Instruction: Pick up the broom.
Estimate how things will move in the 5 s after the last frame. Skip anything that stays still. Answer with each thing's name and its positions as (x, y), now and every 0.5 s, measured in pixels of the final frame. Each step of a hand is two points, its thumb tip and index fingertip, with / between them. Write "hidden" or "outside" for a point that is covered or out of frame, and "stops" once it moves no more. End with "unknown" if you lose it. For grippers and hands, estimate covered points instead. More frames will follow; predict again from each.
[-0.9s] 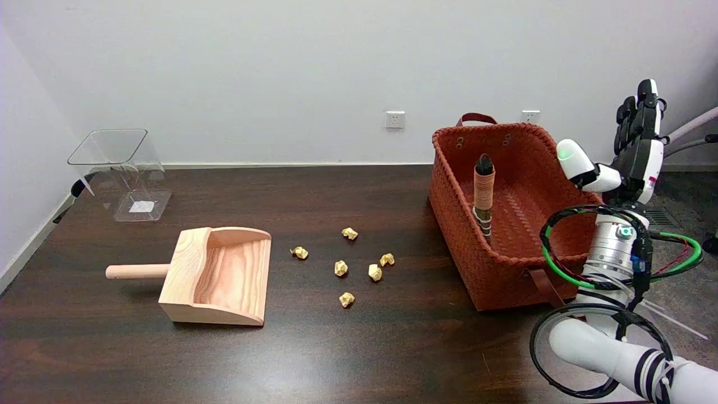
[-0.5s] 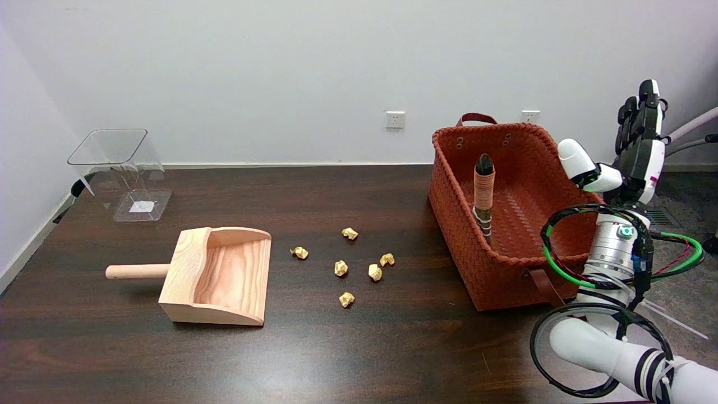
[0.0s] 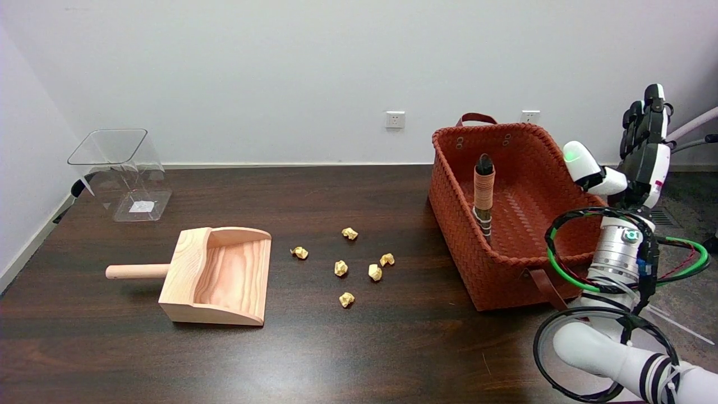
small straw broom with wrapped handle: (485, 221) (485, 221) (485, 221) (485, 221) (485, 221) (486, 222) (495, 224) (503, 223) (508, 213) (516, 184) (526, 147)
white five-fingered robot hand: (570, 146)/(655, 86) (538, 168)/(618, 90) (506, 188)/(577, 100) (480, 203)/(538, 108) (457, 214)/(501, 113) (442, 209)/(480, 126) (439, 194)/(462, 174) (441, 194)/(473, 188) (453, 174)/(478, 176) (464, 132)/(483, 137) (477, 85)/(494, 92)

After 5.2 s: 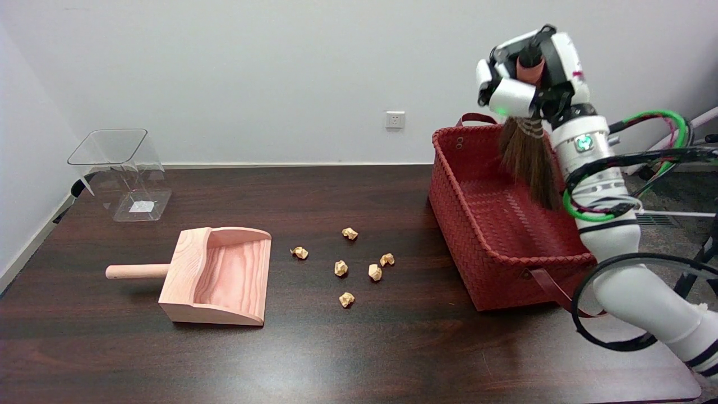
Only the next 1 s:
small straw broom with wrapped handle: (531, 130) (526, 94) (482, 92)
white five-fingered robot hand: (482, 64)/(500, 72) (486, 15)/(506, 25) (439, 12)/(461, 24)

